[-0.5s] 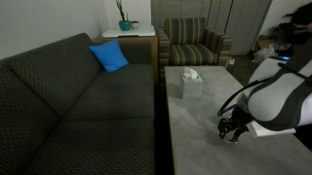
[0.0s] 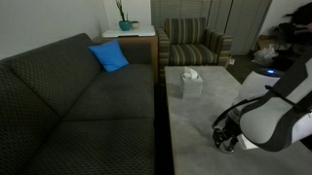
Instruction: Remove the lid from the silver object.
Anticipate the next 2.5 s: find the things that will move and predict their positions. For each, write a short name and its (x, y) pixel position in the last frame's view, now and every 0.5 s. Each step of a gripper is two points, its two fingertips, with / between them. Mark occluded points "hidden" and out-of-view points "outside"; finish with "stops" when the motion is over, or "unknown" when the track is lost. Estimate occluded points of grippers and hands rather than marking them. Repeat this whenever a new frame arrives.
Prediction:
gripper: (230, 144)/(217, 146) (230, 142)/(216, 143) (230, 142)/(216, 142) (230, 143)/(211, 140) (232, 143)/(212, 138) (238, 145)/(217, 139)

